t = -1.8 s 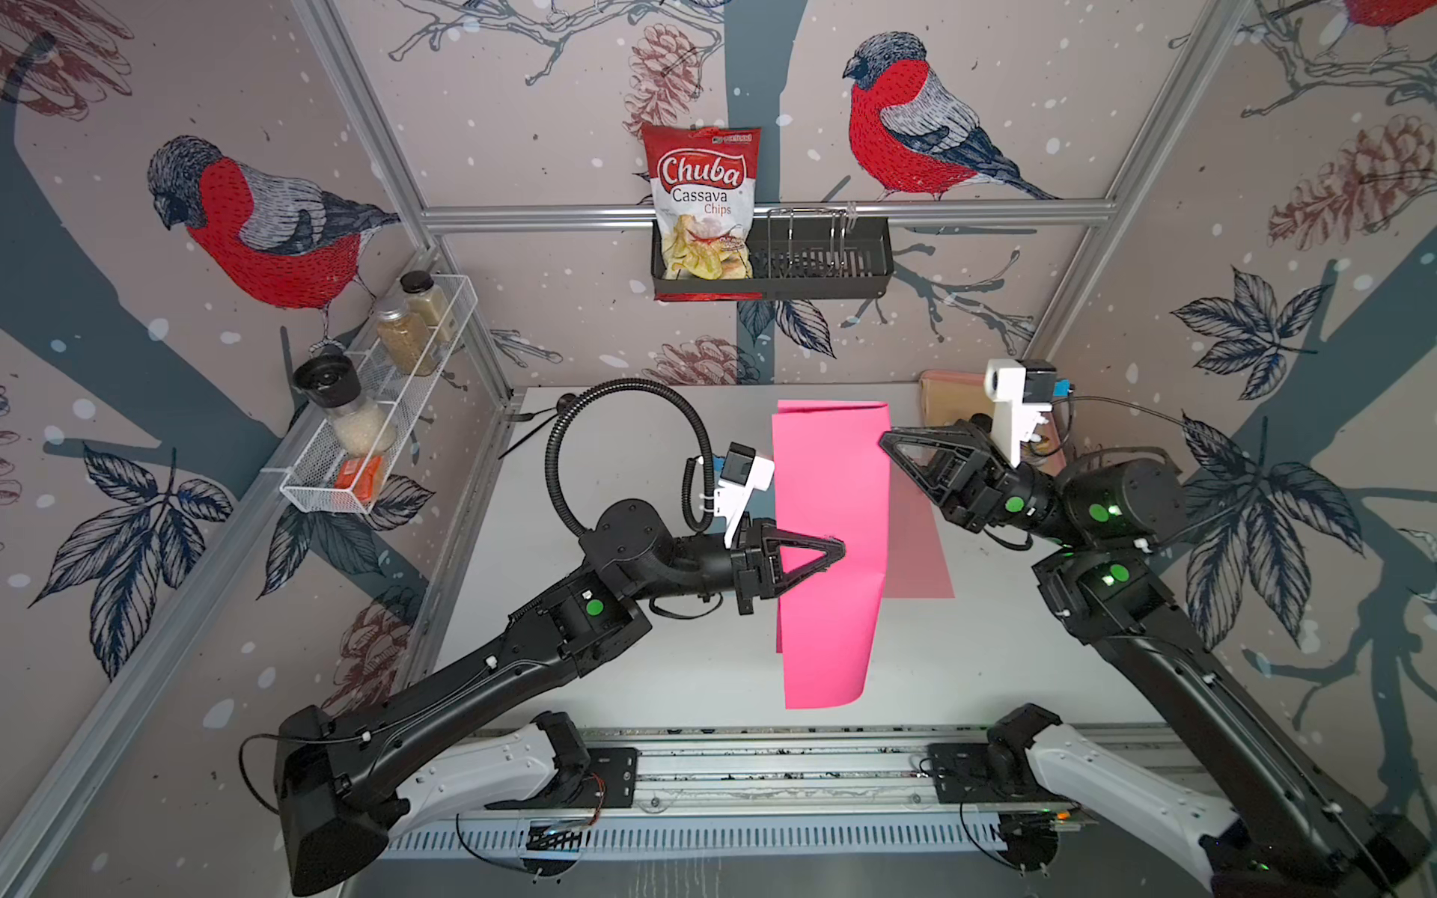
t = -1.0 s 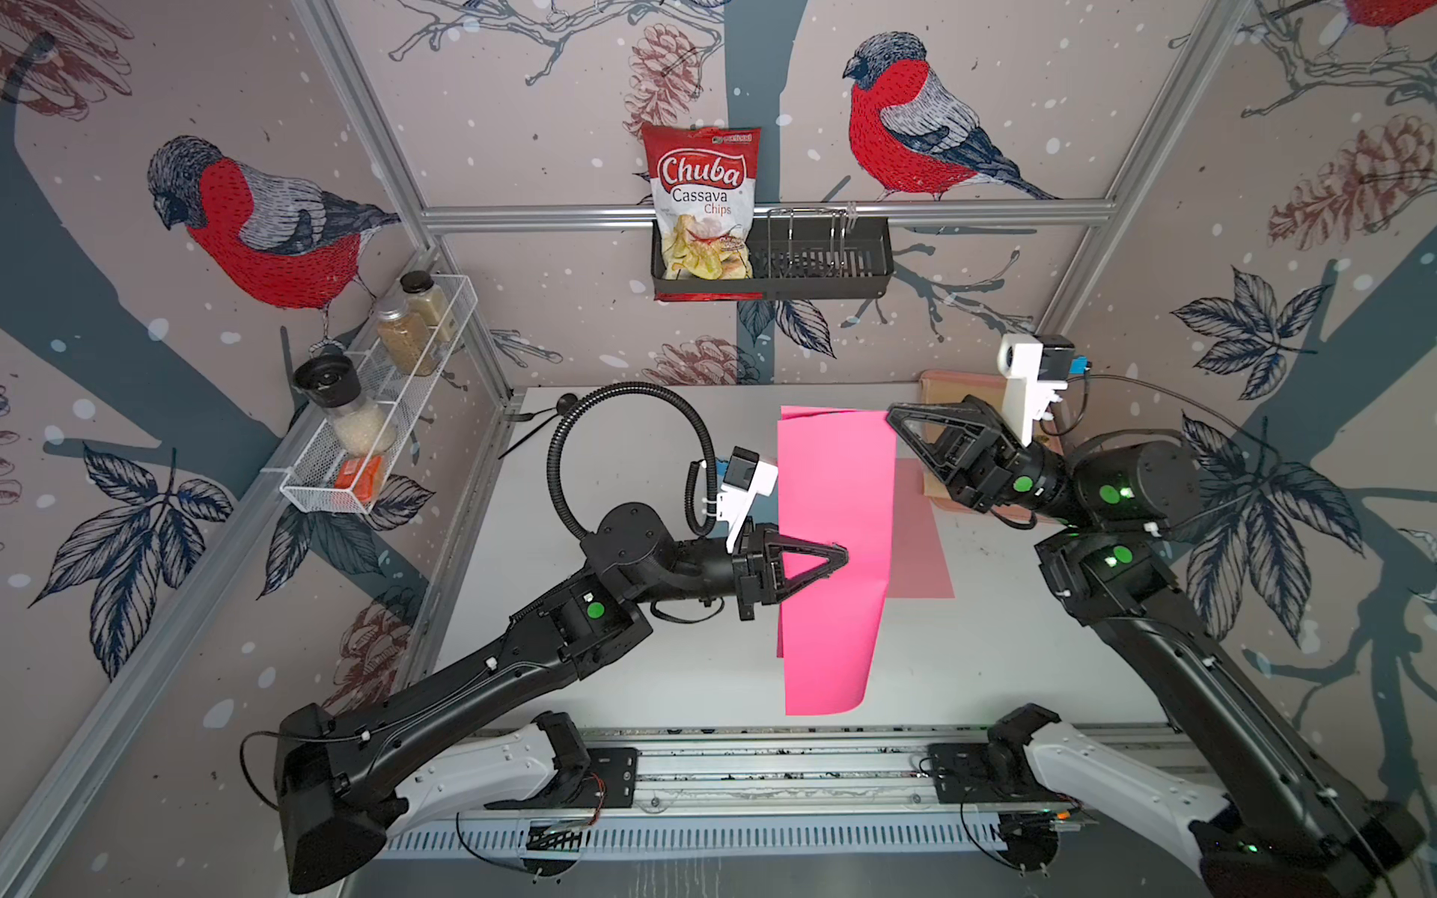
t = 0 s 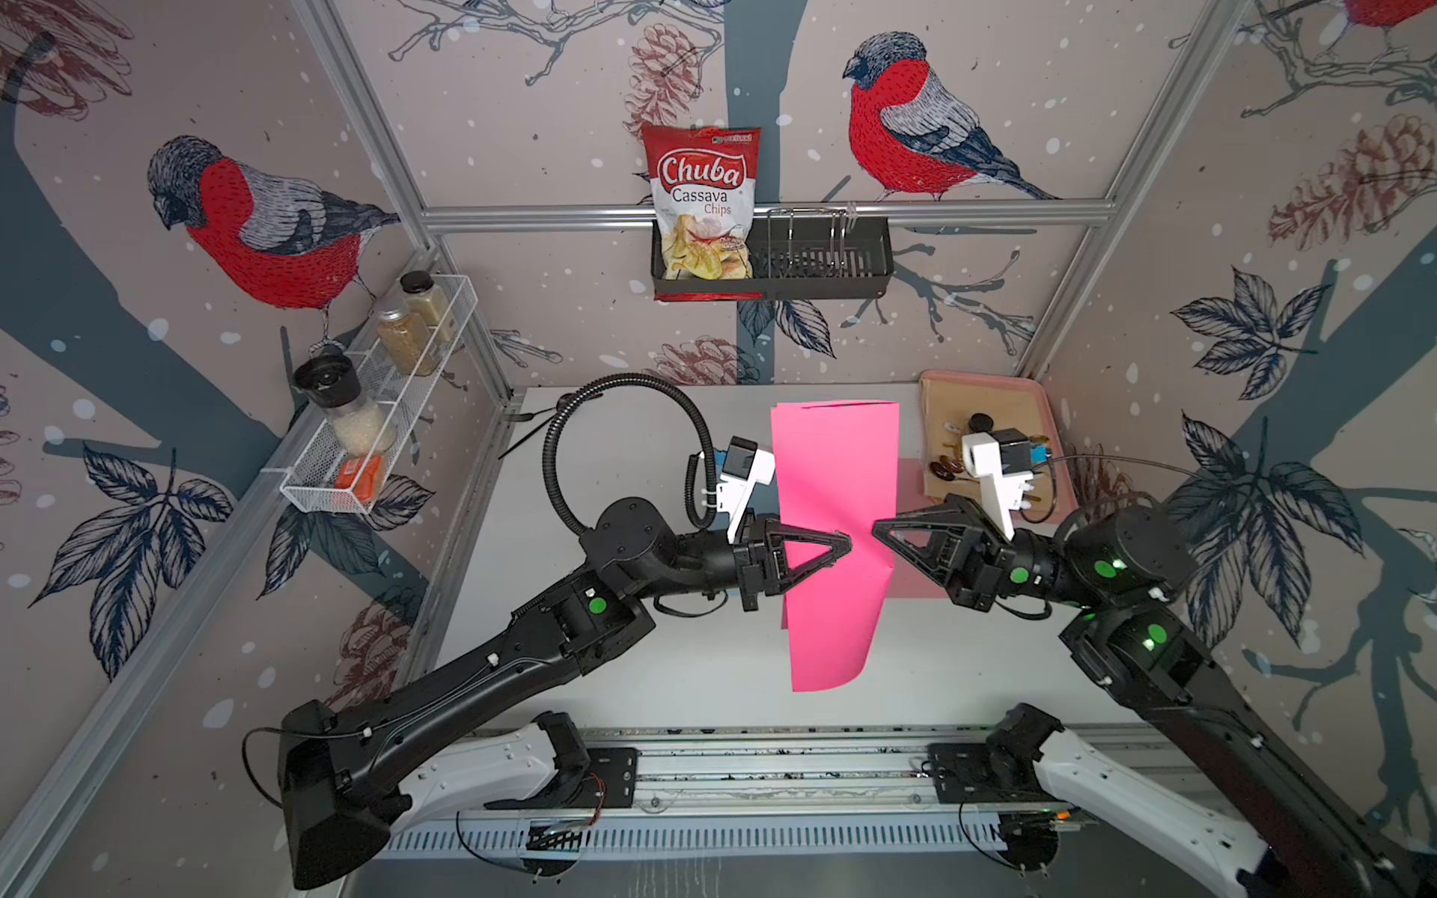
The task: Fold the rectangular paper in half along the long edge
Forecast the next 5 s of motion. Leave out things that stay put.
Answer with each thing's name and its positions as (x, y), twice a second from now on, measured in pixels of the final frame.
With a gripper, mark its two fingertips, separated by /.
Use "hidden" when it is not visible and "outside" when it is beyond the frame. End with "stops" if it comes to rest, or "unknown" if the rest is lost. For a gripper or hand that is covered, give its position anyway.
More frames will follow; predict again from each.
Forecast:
robot's right gripper: (875, 525)/(874, 525) (883, 538)/(883, 536) (883, 545)/(882, 544) (888, 561)/(888, 561) (889, 579)/(887, 574) (890, 592)/(888, 588) (890, 610)/(887, 603) (903, 632)/(893, 614) (897, 625)/(896, 623) stops

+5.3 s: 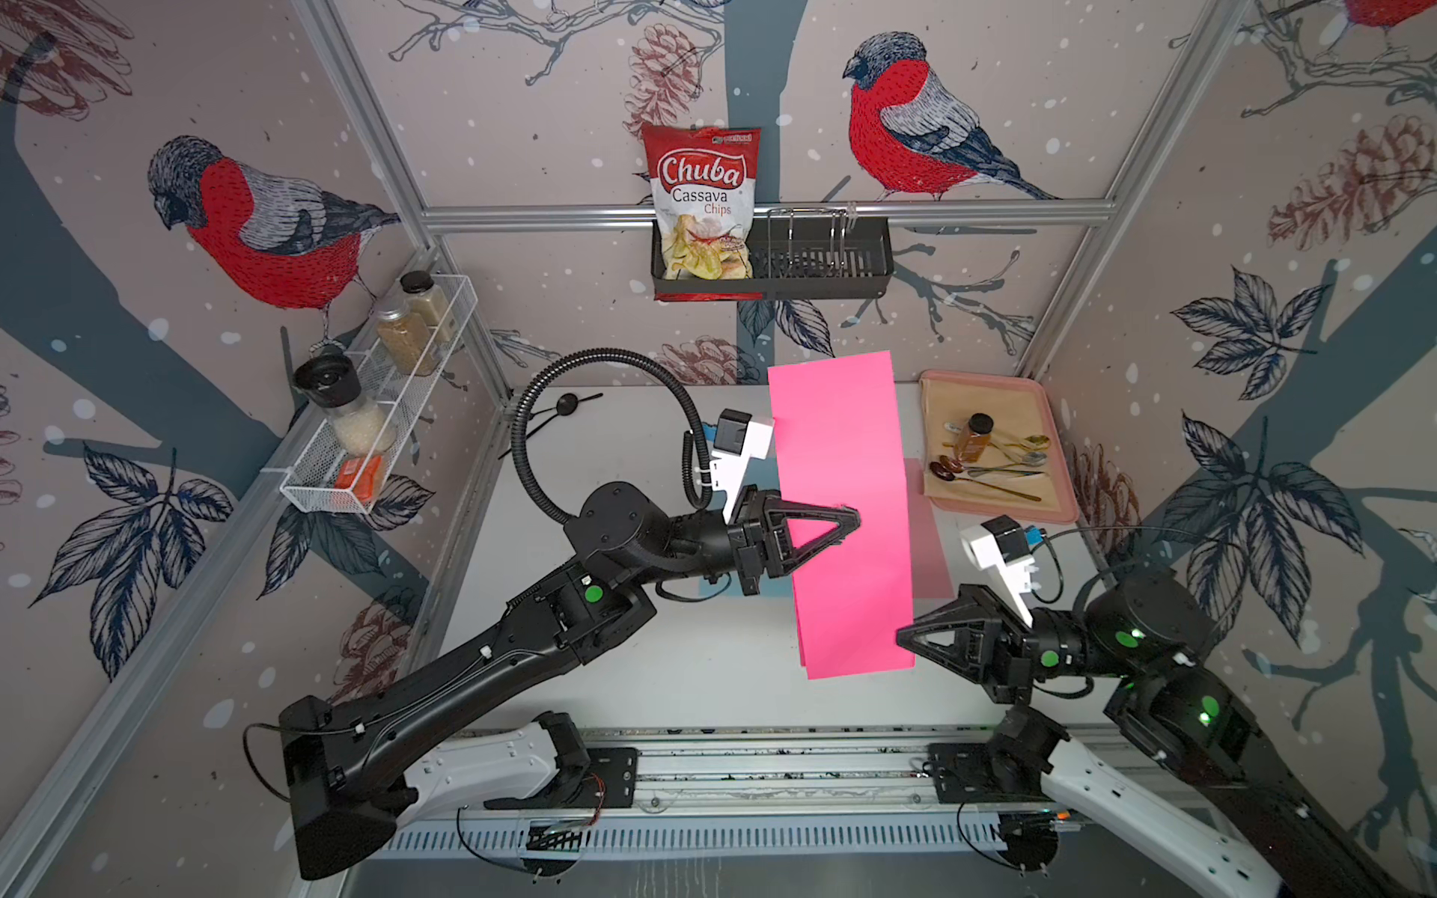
hot pink paper: (844, 516) (842, 512) (847, 516) (845, 511) (792, 463) (685, 463) (638, 485) (649, 496) (642, 520) stops
robot's left gripper: (855, 518)/(855, 519) (853, 515)/(853, 516) (856, 515)/(857, 515) (855, 510)/(855, 510) (831, 484)/(832, 485) (660, 462)/(661, 462) (637, 487)/(638, 487) (656, 479)/(656, 479) (637, 513)/(647, 507) (585, 526)/(632, 511) (624, 470)/(670, 462)
robot's right gripper: (896, 634)/(896, 634) (894, 638)/(894, 638) (902, 650)/(902, 649) (901, 655)/(901, 655) (951, 659)/(939, 628) (904, 540)/(932, 528) (881, 514)/(911, 510) (841, 517)/(865, 515) (781, 510)/(805, 509) (748, 507)/(770, 506) (816, 475)/(844, 478)

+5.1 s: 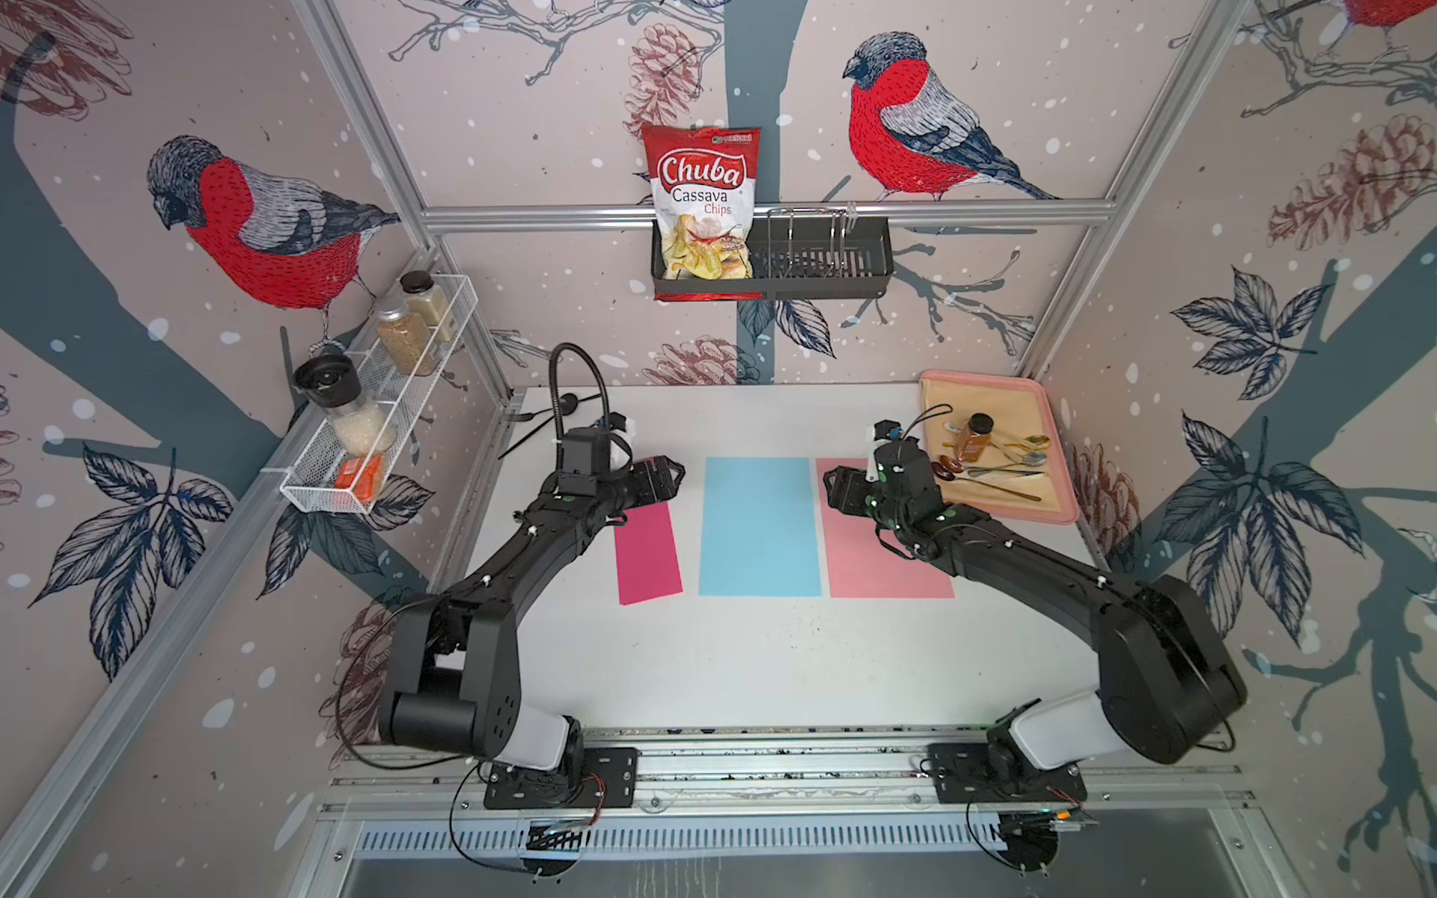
robot's left gripper: (646, 479)/(683, 470) (710, 506)/(711, 506) (695, 507)/(696, 507) (701, 514)/(702, 514) (709, 517)/(709, 517) (713, 518)/(713, 518) (721, 519)/(721, 519) (720, 520)/(720, 520) (714, 523)/(714, 523) stops
robot's right gripper: (825, 476)/(857, 481) (820, 495)/(849, 500) (800, 507)/(827, 511) (794, 506)/(821, 511) (789, 511)/(816, 516) (781, 509)/(806, 514) (776, 507)/(799, 514) (786, 512)/(811, 518) (790, 510)/(816, 516) stops

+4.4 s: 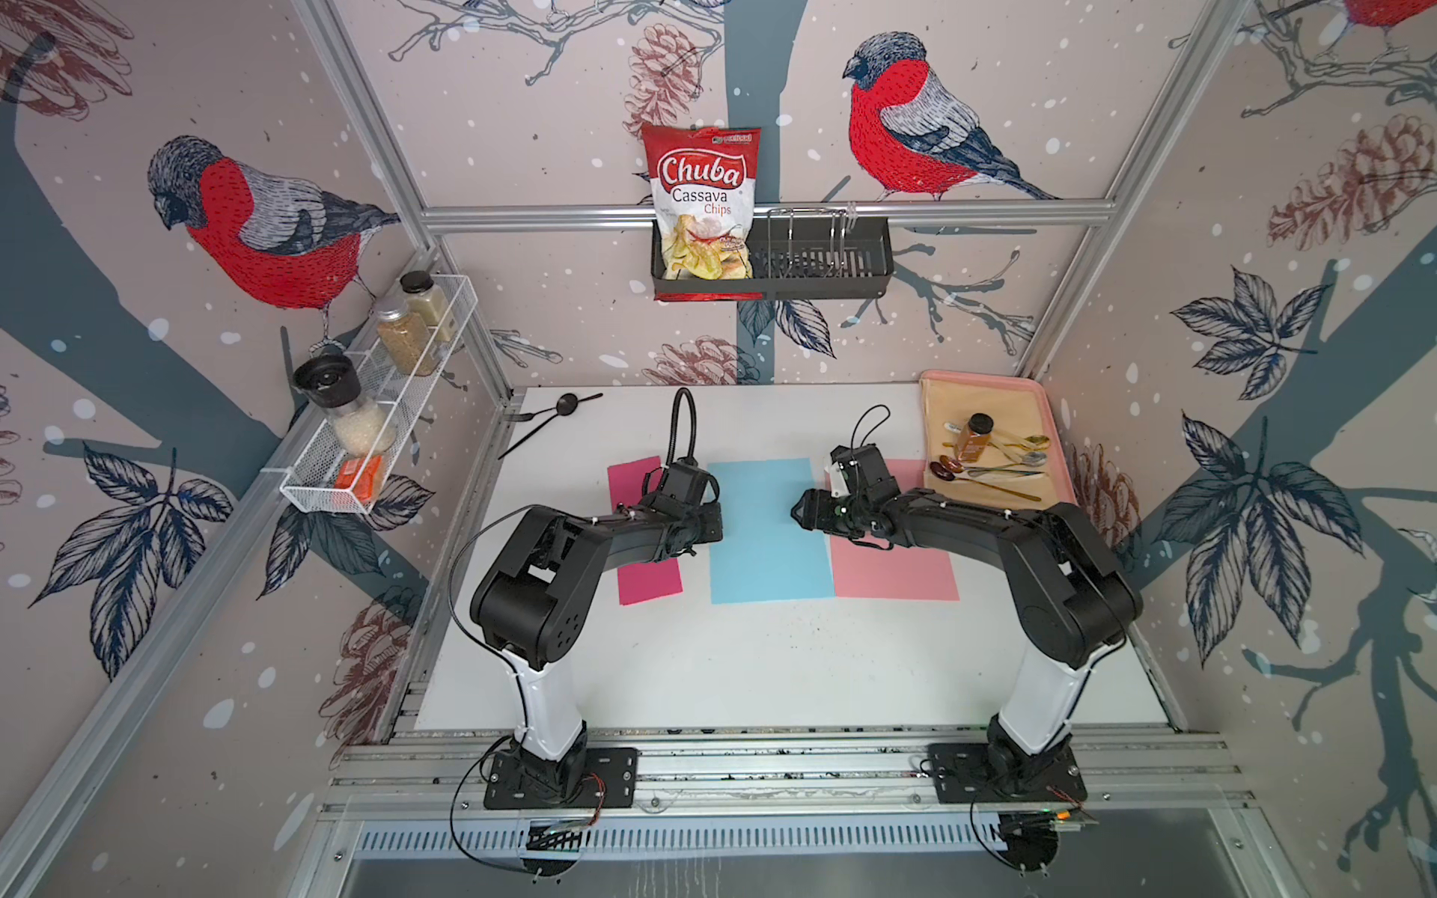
light blue paper: (766, 530) (766, 528) (766, 526) (762, 520) (763, 515) (771, 512) (772, 515) (772, 522) (774, 530) (775, 523) (813, 498)
robot's left gripper: (707, 527)/(707, 527) (707, 526)/(707, 526) (707, 526)/(707, 526) (708, 525)/(708, 525) (717, 525)/(718, 525) (736, 523)/(737, 523) (739, 523)/(740, 523) (742, 524)/(742, 524) (741, 536)/(746, 536) (722, 496)/(747, 495) (718, 467)/(738, 472)
robot's right gripper: (792, 513)/(819, 518) (794, 518)/(822, 523) (787, 516)/(814, 520) (776, 514)/(801, 518) (766, 511)/(791, 516) (758, 511)/(782, 515) (758, 521)/(777, 524) (761, 528)/(773, 531) (767, 538)/(774, 541) (768, 523)/(772, 526) (808, 505)/(807, 505)

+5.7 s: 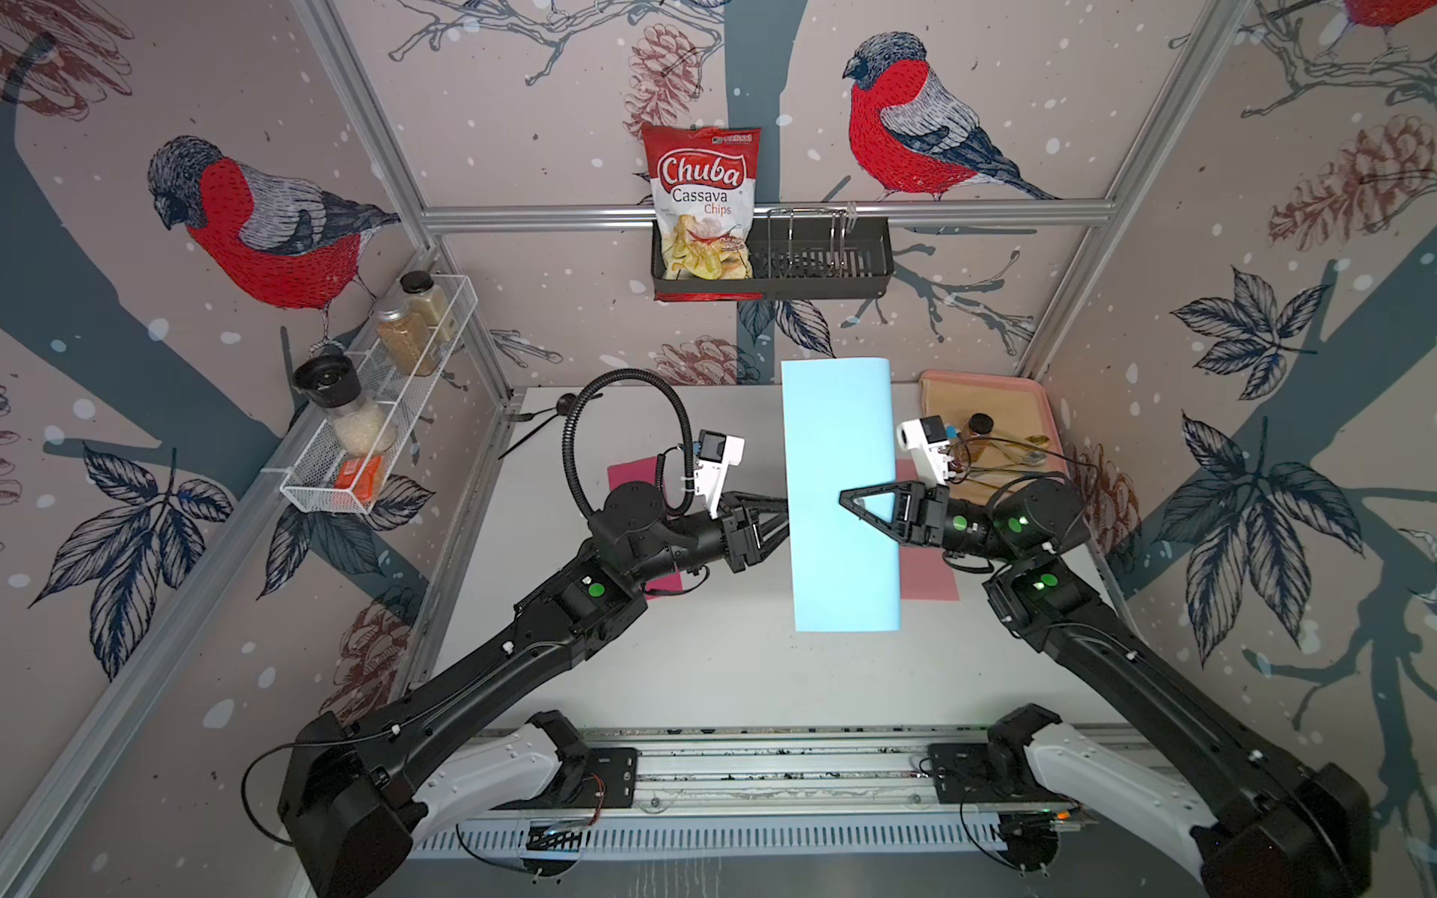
light blue paper: (842, 494) (851, 489) (849, 485) (847, 480) (844, 480) (858, 474) (860, 474) (864, 476) (872, 495) stops
robot's left gripper: (797, 505)/(806, 511) (808, 502)/(820, 512) (828, 514)/(839, 523) (834, 522)/(836, 523) (832, 518)/(832, 519) (828, 518)/(828, 519) (826, 520)/(827, 520) (825, 519)/(825, 519) (807, 499)/(819, 509) (813, 498)/(824, 511) (826, 507)/(835, 516)
robot's right gripper: (842, 496)/(838, 498) (847, 490)/(844, 492) (847, 486)/(843, 488) (845, 483)/(841, 484) (847, 481)/(842, 483) (864, 472)/(856, 474) (866, 469)/(861, 471) (868, 473)/(865, 474) (878, 493)/(871, 492) stops

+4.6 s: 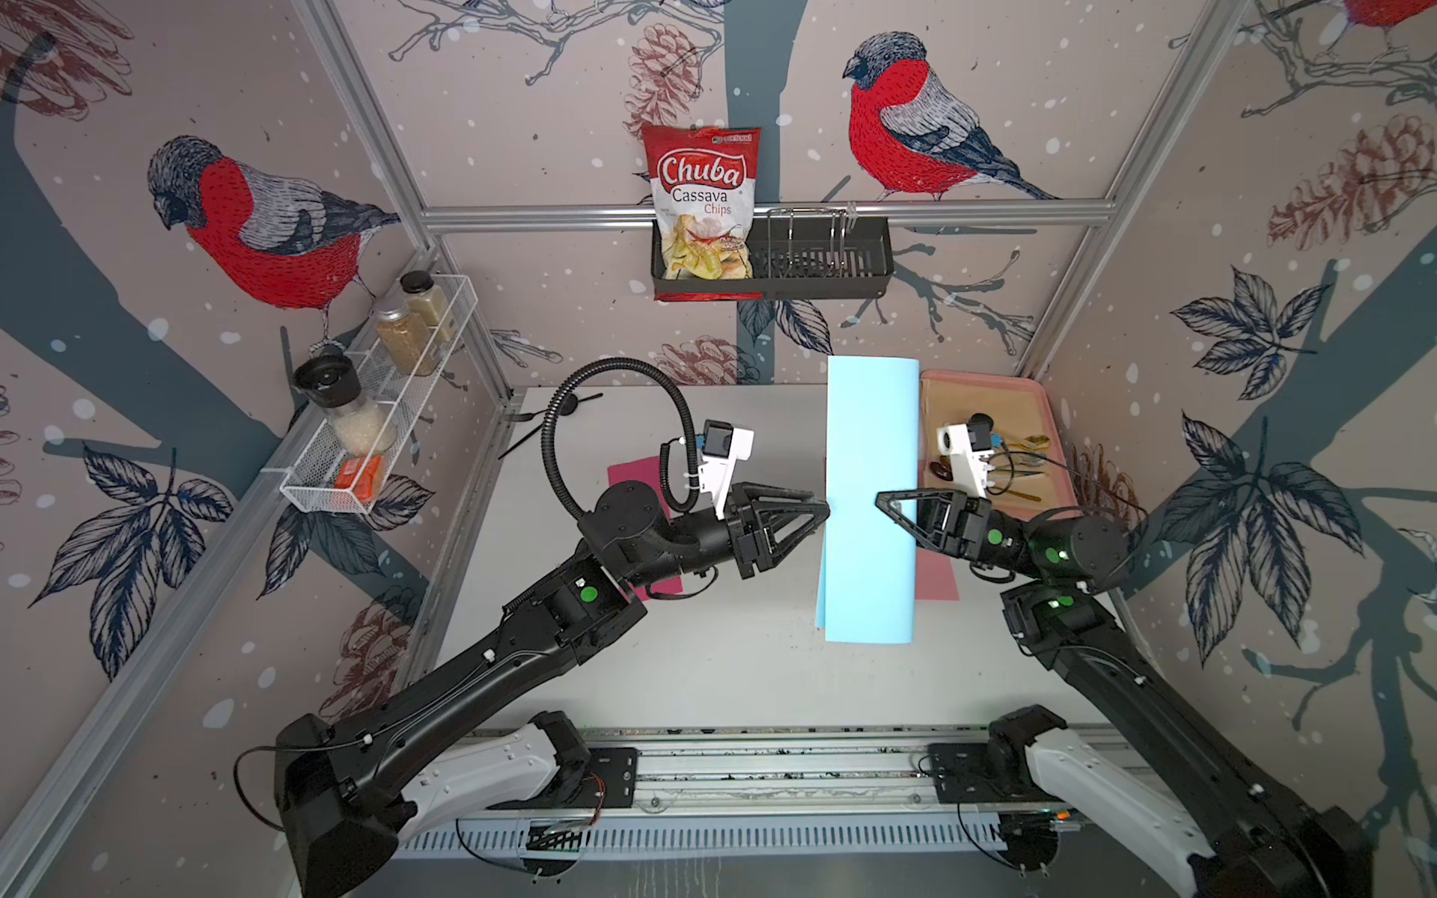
robot's right gripper: (878, 497)/(871, 496) (872, 499)/(866, 498) (864, 506)/(855, 503) (849, 509)/(842, 506) (846, 504)/(841, 502) (852, 508)/(847, 505) (849, 510)/(846, 508) (855, 514)/(852, 512) (851, 520)/(848, 518) stops

